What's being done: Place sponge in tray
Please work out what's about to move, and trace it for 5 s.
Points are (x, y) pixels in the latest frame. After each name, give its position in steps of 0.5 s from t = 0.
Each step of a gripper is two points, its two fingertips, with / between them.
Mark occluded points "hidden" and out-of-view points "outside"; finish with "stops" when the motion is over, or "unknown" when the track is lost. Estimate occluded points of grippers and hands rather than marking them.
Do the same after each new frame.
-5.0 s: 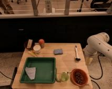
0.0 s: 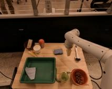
robot's right gripper: (67, 55)/(63, 45) (65, 55)/(62, 45) (64, 55)/(60, 46) (62, 56)/(59, 47) (61, 56)/(58, 48) (61, 57)/(58, 48) (61, 57)/(58, 49) stops

